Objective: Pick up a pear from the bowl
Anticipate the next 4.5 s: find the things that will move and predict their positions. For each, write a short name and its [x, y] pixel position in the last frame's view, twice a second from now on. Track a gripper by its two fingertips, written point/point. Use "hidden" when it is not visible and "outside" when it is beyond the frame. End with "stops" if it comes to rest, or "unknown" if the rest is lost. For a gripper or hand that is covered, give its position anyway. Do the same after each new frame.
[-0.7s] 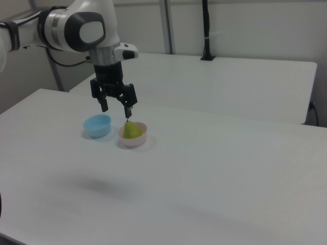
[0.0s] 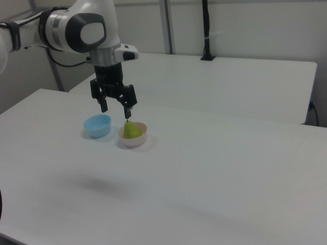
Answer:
green pear: [132, 131] [132, 131] [132, 131] [132, 131] [132, 131] [124, 133] [115, 136] [106, 140] [107, 152] [109, 164]
gripper: [128, 117]/[107, 112] [138, 108]/[119, 102] [136, 122]/[118, 117] [137, 126]/[122, 123] [139, 132]/[125, 130] [138, 132]/[125, 130] [133, 119]/[119, 117] [114, 139]/[98, 137] [115, 157]/[100, 156] [118, 152]/[96, 150]

